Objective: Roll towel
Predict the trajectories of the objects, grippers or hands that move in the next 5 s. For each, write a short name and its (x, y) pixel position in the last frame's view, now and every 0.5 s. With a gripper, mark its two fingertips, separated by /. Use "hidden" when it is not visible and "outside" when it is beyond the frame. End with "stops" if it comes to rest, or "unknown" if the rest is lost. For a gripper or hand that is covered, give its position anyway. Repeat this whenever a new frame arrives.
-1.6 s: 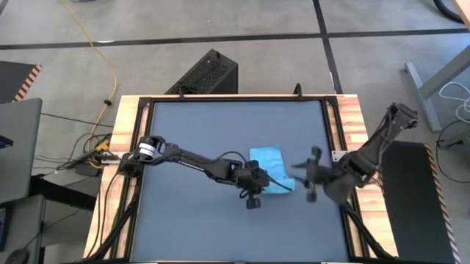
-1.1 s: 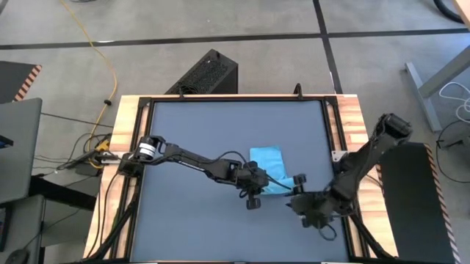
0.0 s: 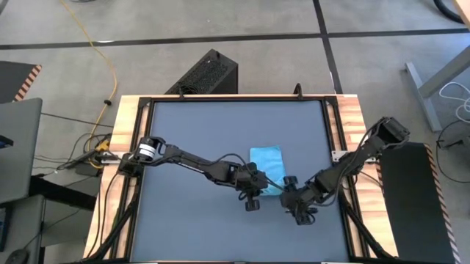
light blue towel: (269, 171) (268, 171) (268, 171) (267, 172) (267, 172) (267, 174) (266, 175) (264, 176) (261, 177) stops
robot's left gripper: (263, 191)/(263, 191) (263, 190)/(263, 190) (263, 190)/(263, 190) (262, 191)/(262, 191) (262, 190)/(262, 190) (260, 195)/(260, 195) (260, 195)/(260, 195) (261, 192)/(261, 192) (250, 193)/(250, 193) (245, 192)/(245, 192) (245, 188)/(245, 188)
robot's right gripper: (285, 215)/(281, 202) (282, 196)/(280, 183) (281, 192)/(279, 179) (282, 196)/(282, 183) (281, 195)/(280, 190) (283, 200)/(283, 199) (283, 195)/(283, 195) (284, 196)/(284, 196) (273, 197)/(274, 196) (269, 198)/(270, 193) (271, 187)/(273, 178)

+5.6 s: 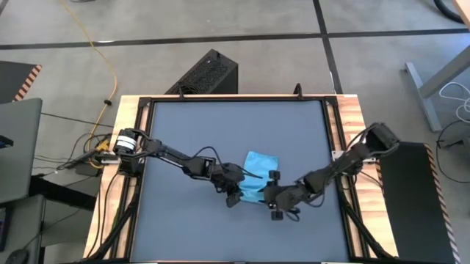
robot's left gripper: (243, 194)/(243, 194) (243, 194)/(243, 194) (244, 193)/(244, 193) (245, 190)/(245, 190) (248, 188)/(248, 188) (245, 188)/(245, 188) (252, 194)/(252, 197) (253, 192)/(250, 203) (252, 200)/(246, 211) (253, 193)/(248, 204) (250, 189)/(245, 198)

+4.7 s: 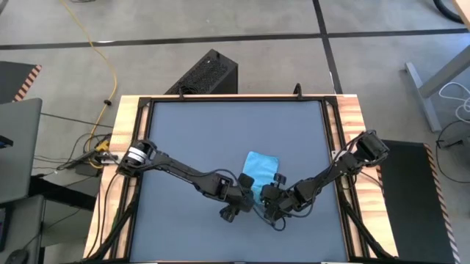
light blue towel: (258, 177) (258, 177) (258, 177) (259, 177) (261, 177) (261, 178) (261, 184) (264, 190) (267, 192) stops
robot's left gripper: (251, 196)/(246, 205) (254, 192)/(250, 201) (253, 187)/(249, 197) (246, 186)/(242, 196) (246, 174)/(244, 183) (244, 185)/(243, 186) (246, 192)/(246, 192) (249, 201)/(249, 201) (254, 198)/(254, 198) stops
robot's right gripper: (262, 201)/(265, 193) (262, 201)/(265, 193) (262, 201)/(265, 192) (262, 200)/(265, 192) (262, 200)/(265, 192) (262, 200)/(265, 192) (266, 192)/(269, 183) (268, 206)/(268, 196) (273, 174)/(277, 165) (285, 155)/(290, 147) (280, 191)/(281, 179)

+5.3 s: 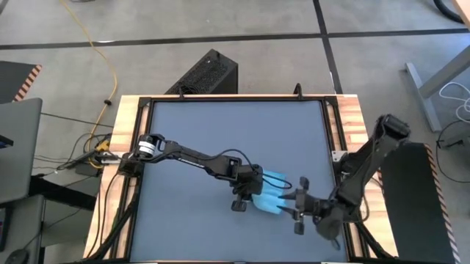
robot's right gripper: (277, 206)/(278, 197) (273, 211)/(274, 205) (263, 205)/(265, 194) (265, 214)/(266, 202) (268, 204)/(269, 191) (267, 204)/(269, 191) (268, 208)/(271, 196) (268, 214)/(271, 203) (269, 215)/(269, 213) (271, 218)/(271, 216) (273, 218)/(273, 216)

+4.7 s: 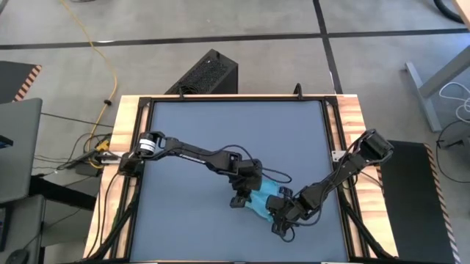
light blue towel: (264, 199) (264, 199) (264, 199) (264, 199) (263, 198) (262, 196) (261, 194) (261, 193) (263, 191) stops
robot's left gripper: (249, 199)/(249, 200) (252, 197)/(250, 205) (258, 194)/(253, 203) (257, 198)/(251, 206) (254, 200)/(249, 208) (257, 197)/(252, 205) (257, 199)/(253, 207) (255, 195)/(251, 204) (253, 191)/(250, 199) stops
robot's right gripper: (272, 217)/(272, 216) (273, 217)/(273, 215) (273, 217)/(273, 215) (274, 216)/(275, 214) (275, 215)/(275, 213) (276, 211)/(276, 209) (274, 206)/(275, 204) (274, 206)/(275, 204) (274, 206)/(275, 204) (276, 204)/(277, 202) (277, 202)/(280, 192)

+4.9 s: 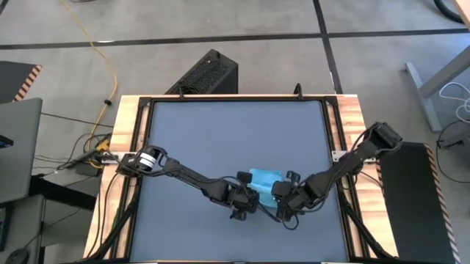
robot's left gripper: (252, 193)/(252, 193) (252, 192)/(252, 192) (252, 193)/(252, 193) (251, 193)/(251, 193) (252, 196)/(252, 196) (251, 204)/(251, 204) (253, 200)/(253, 200) (251, 192)/(251, 192) (250, 190)/(250, 190) (250, 189)/(250, 192) (248, 181)/(248, 190)
robot's right gripper: (276, 201)/(277, 194) (278, 202)/(280, 190) (272, 213)/(273, 202) (272, 207)/(273, 197) (276, 198)/(277, 193) (280, 200)/(280, 200) (280, 201)/(280, 200) (278, 198)/(278, 197) (275, 194)/(276, 190) (276, 194)/(281, 183) (276, 188)/(281, 176)

